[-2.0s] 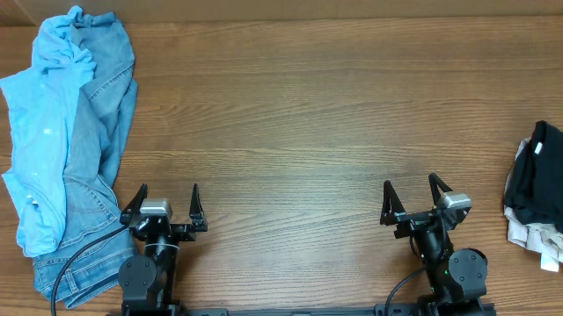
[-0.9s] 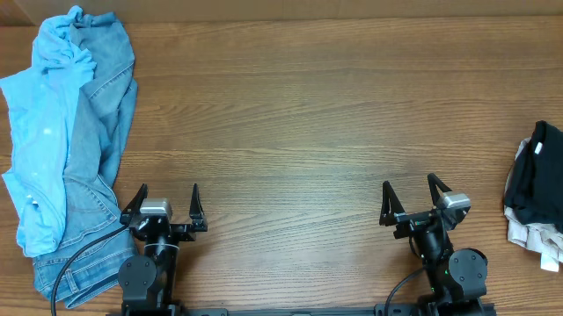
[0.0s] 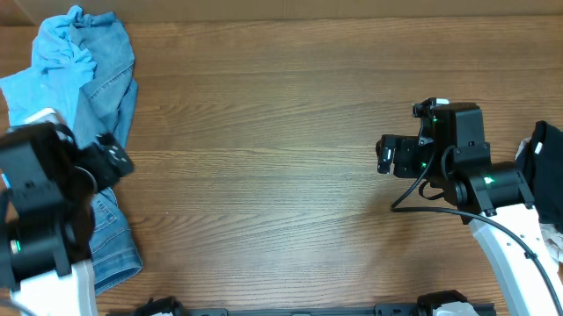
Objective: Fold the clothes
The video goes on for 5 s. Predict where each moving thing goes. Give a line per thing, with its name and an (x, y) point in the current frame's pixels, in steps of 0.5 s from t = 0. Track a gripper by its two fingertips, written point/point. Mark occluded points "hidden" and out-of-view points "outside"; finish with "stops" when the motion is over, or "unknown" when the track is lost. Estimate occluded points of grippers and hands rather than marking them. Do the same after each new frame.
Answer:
light blue T-shirt: (44, 125) (44, 125) (44, 125) (44, 123) (154, 101) (216, 179) (216, 179) (216, 179) (216, 169) (299, 164) (243, 93)
robot's left gripper: (63, 172)/(116, 145) (3, 199)/(20, 164) (45, 194)/(51, 180) (46, 180)/(48, 174) (227, 109)/(227, 109) (247, 178)/(268, 185) (220, 214)/(249, 204) (239, 218)/(243, 215) (260, 148)/(260, 148) (339, 49)/(339, 49) outside
robot's right gripper: (378, 147)/(423, 149) (382, 153)/(429, 155) (384, 153)/(426, 155) (384, 153)/(426, 155) (384, 151)/(426, 153) (383, 148)/(427, 150) (381, 150)/(426, 152) (381, 152)/(426, 154) (381, 147)/(426, 149) (392, 141)/(437, 155) (419, 136)/(460, 160)

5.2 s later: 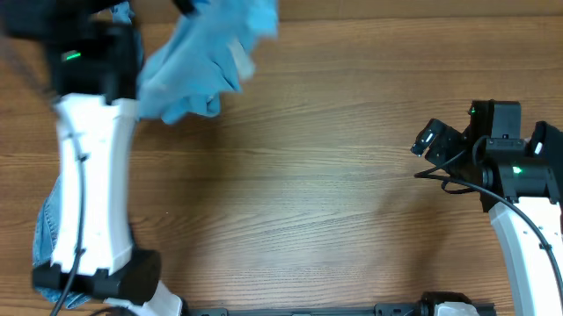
light blue T-shirt: (204, 58) (269, 114) (289, 138) (284, 140) (282, 141) (282, 141) (281, 141) (274, 139) (267, 138) (275, 83) (306, 13)
robot's left gripper: outside outside outside (186, 68)/(186, 68) (184, 70)/(185, 70) (185, 70)/(185, 70) (179, 73)/(179, 73) (103, 58)/(104, 58) (76, 67)/(77, 67) (111, 36)/(112, 36) outside
robot's right gripper: (419, 137)/(459, 161) (417, 139)/(458, 161) (412, 144)/(454, 163) (345, 189)/(376, 203) (340, 198)/(358, 215) (341, 192)/(356, 208) (354, 194)/(354, 194) (555, 57)/(555, 57) outside (552, 54)/(552, 54) outside

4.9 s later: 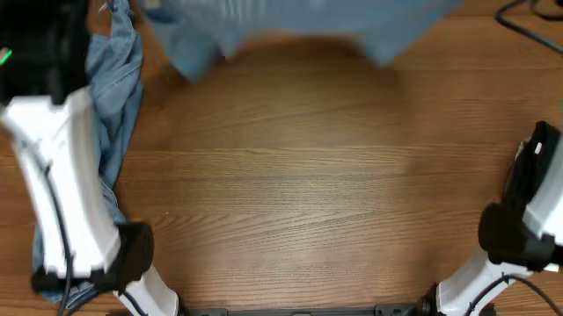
light blue T-shirt: (290, 11) (321, 55) (320, 105) (313, 97) stops
robot's left gripper: outside (186, 130)/(186, 130) (181, 149)/(181, 149) (169, 102)/(169, 102) (168, 113)/(180, 111) (177, 143)/(188, 141) (178, 143)/(189, 141) (178, 143)/(189, 141) (178, 144)/(189, 142) (188, 136)/(199, 134) (204, 170)/(223, 166)
robot's right gripper: outside (490, 144)/(490, 144) (488, 159)/(488, 159) (478, 115)/(478, 115) (468, 108)/(479, 116) (445, 132)/(457, 139) (443, 132)/(454, 139) (444, 139)/(444, 139) (426, 89)/(440, 98) (433, 113)/(448, 121) (430, 121)/(447, 130)

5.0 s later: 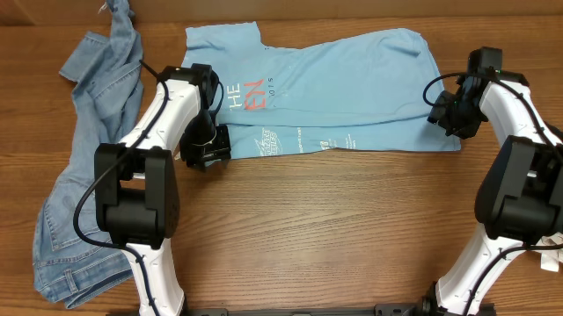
light blue T-shirt: (312, 97) (312, 97) (311, 97) (310, 97) (306, 99) (302, 100) (303, 107) (309, 144) (310, 152) stops
robot's left gripper: (206, 170)/(224, 166) (202, 155)/(205, 154) (154, 168)/(163, 164) (204, 141)/(207, 140) (179, 162)/(180, 162) (163, 162)/(164, 161) (190, 152)/(195, 150) (186, 203)/(190, 201) (185, 210)/(187, 210) (155, 134)/(181, 126) (162, 89)/(189, 85)
robot's right gripper: (430, 121)/(447, 130) (430, 121)/(447, 130) (430, 122)/(447, 130) (430, 122)/(447, 130) (430, 122)/(447, 131) (430, 123)/(447, 131) (424, 139)/(442, 147) (437, 184)/(461, 196) (441, 189)/(464, 202) (440, 104)/(469, 117) (422, 105)/(452, 115)

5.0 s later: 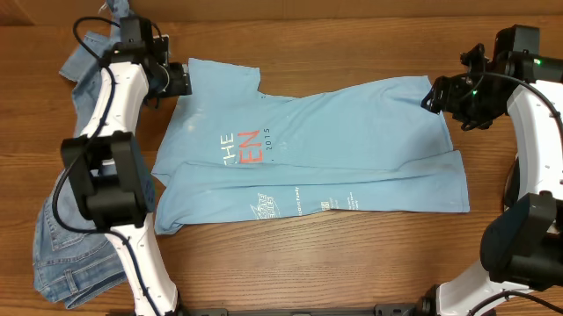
robot's left gripper: (163, 89)/(190, 85) (194, 103)/(195, 102) (193, 106)/(193, 106) (197, 107)/(197, 107) (196, 109)/(196, 109) (194, 112)/(194, 112) stops
robot's right gripper: (422, 106)/(452, 116) (422, 109)/(452, 119) (417, 82)/(447, 90) (409, 90)/(426, 95) (414, 90)/(416, 90) (428, 95)/(431, 97) (410, 92)/(422, 98) (412, 91)/(420, 95) (424, 100)/(425, 101) (417, 98)/(424, 103) (417, 94)/(424, 99)

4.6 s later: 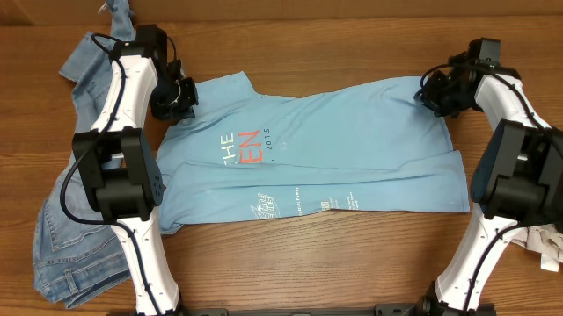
light blue T-shirt: (310, 154) (310, 154) (310, 154) (310, 162) (311, 176) (312, 180) (313, 183) (313, 183) (313, 183) (318, 182) (329, 179)
robot's left gripper: (193, 115)/(193, 115) (193, 115)/(193, 115) (193, 115)/(193, 115) (180, 106)/(180, 106) (162, 140)/(162, 140) (168, 169)/(168, 169) (162, 182)/(175, 180) (159, 178)/(180, 174) (166, 170)/(187, 164) (166, 169)/(187, 164) (165, 156)/(184, 151)
robot's right gripper: (416, 96)/(423, 101) (417, 93)/(425, 98) (419, 96)/(419, 96) (450, 93)/(450, 94) (471, 143)/(471, 143) (469, 163)/(470, 163) (469, 168)/(473, 170) (454, 153)/(486, 171) (445, 161)/(472, 182) (437, 167)/(440, 169) (480, 146)/(481, 146)

